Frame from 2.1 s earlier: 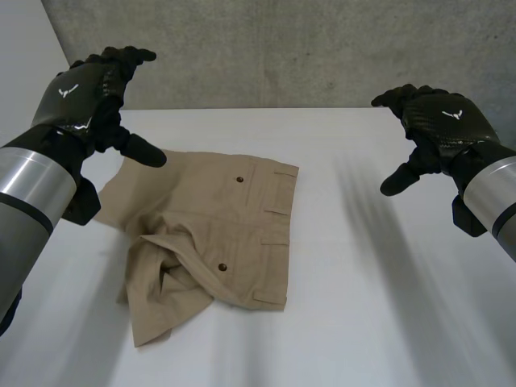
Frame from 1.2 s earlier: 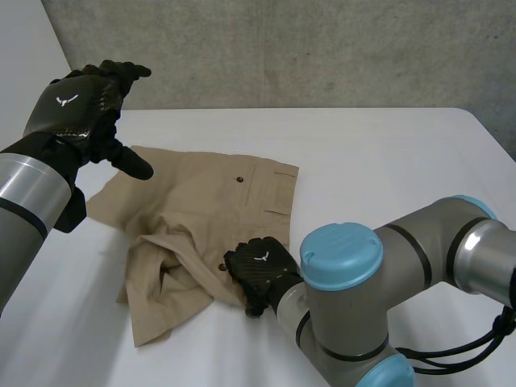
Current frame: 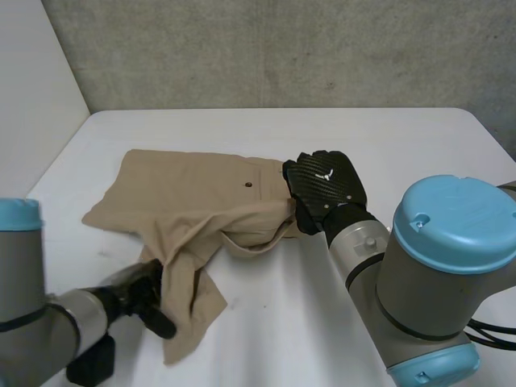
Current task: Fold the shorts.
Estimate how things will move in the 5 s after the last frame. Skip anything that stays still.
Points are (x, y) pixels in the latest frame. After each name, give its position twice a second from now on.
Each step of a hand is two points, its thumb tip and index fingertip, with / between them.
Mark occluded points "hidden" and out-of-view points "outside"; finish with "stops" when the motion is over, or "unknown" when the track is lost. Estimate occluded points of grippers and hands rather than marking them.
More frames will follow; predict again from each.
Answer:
khaki shorts: (197, 219) (208, 195) (238, 206) (251, 252) (236, 212) (236, 212) (236, 212) (234, 214) (230, 214) (229, 209) (238, 217)
left black-gloved robot hand: (173, 334)/(160, 268) (154, 283)/(148, 243) outside (155, 148)/(155, 116) (158, 159)/(157, 83) (154, 282)/(168, 202) (168, 333)/(187, 262) (170, 317)/(183, 272) (157, 283)/(165, 262) (144, 225)/(152, 210) (152, 217)/(160, 204)
right black-gloved robot hand: (305, 229)/(293, 200) (382, 133)/(370, 114) (433, 70)/(420, 57) (363, 156)/(349, 124) (363, 164)/(343, 110) (355, 230)/(333, 191) (358, 232)/(340, 205) (361, 223)/(347, 202) (377, 227)/(364, 209) (376, 252)/(361, 223) (362, 260)/(348, 226)

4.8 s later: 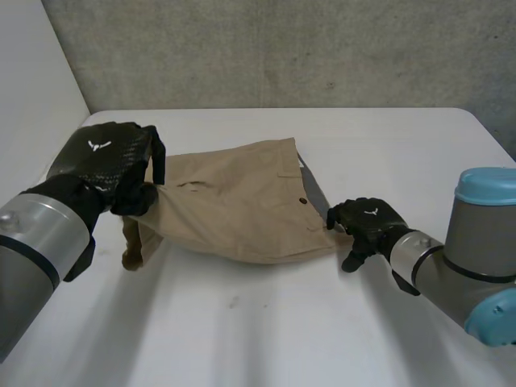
khaki shorts: (230, 206) (250, 235) (263, 254) (263, 255) (263, 255) (263, 255) (263, 255) (263, 255) (263, 254) (263, 251) (262, 236)
left black-gloved robot hand: (152, 193)/(159, 183) (151, 253)/(163, 235) (182, 338)/(200, 303) (224, 385)/(253, 340) (236, 385)/(268, 341) (244, 385)/(274, 348) (251, 385)/(279, 356) (252, 385)/(280, 358) (245, 385)/(273, 351) (234, 379)/(260, 335) (161, 275)/(179, 250)
right black-gloved robot hand: (346, 268)/(330, 227) (385, 246)/(376, 224) (406, 227)/(402, 216) (399, 227)/(395, 215) (395, 230)/(391, 219) (394, 231)/(391, 219) (393, 232)/(390, 221) (392, 233)/(389, 222) (391, 234)/(388, 223) (390, 235)/(387, 224) (414, 227)/(408, 214)

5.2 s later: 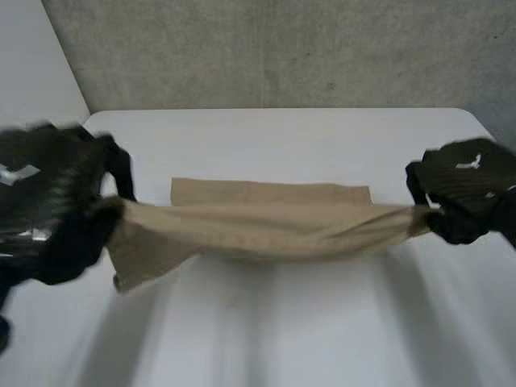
khaki shorts: (261, 227) (268, 271) (275, 241) (269, 233) (269, 234) (275, 235) (298, 238) (298, 238) (299, 240) (305, 251) (280, 263)
left black-gloved robot hand: (117, 211)/(129, 202) (140, 229)/(149, 218) (171, 199)/(179, 171) (171, 214)/(183, 155) (173, 261)/(192, 189) (165, 268)/(179, 197) (163, 245)/(179, 164) (168, 258)/(185, 175) (180, 259)/(192, 176) (178, 259)/(191, 176) (188, 233)/(201, 145)
right black-gloved robot hand: (431, 222)/(422, 207) (401, 232)/(394, 219) (375, 194)/(363, 166) (373, 210)/(354, 160) (387, 265)/(370, 220) (401, 250)/(392, 229) (452, 234)/(441, 211) (402, 254)/(392, 221) (405, 254)/(397, 230) (376, 216)/(357, 190) (297, 260)/(252, 193)

